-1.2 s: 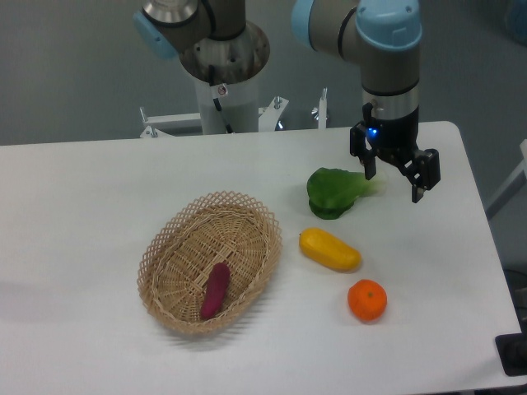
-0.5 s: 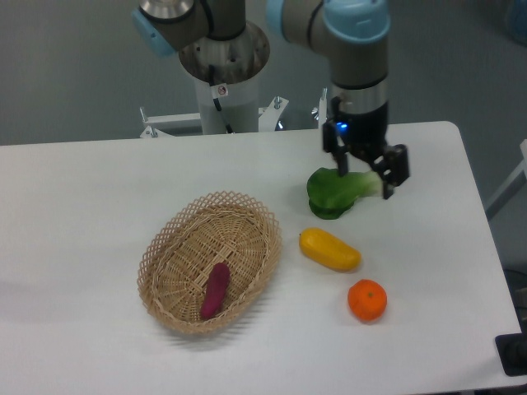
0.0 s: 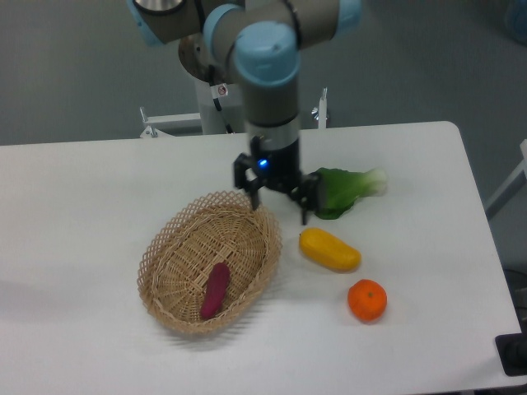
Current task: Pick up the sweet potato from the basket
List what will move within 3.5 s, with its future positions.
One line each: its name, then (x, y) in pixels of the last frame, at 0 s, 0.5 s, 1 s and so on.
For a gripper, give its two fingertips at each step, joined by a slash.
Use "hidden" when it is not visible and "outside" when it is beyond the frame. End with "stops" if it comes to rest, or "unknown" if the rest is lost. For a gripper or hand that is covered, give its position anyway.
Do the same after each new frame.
purple sweet potato: (215, 290) (215, 290) (215, 290) (215, 290) (216, 291) (221, 295) (228, 294) (294, 273)
gripper: (305, 219)/(258, 206) (248, 240)/(204, 229) (242, 264)/(200, 253) (246, 280)/(204, 269) (245, 284)/(209, 274) (235, 284)/(219, 280) (237, 284)/(222, 279) (305, 268)/(290, 263)

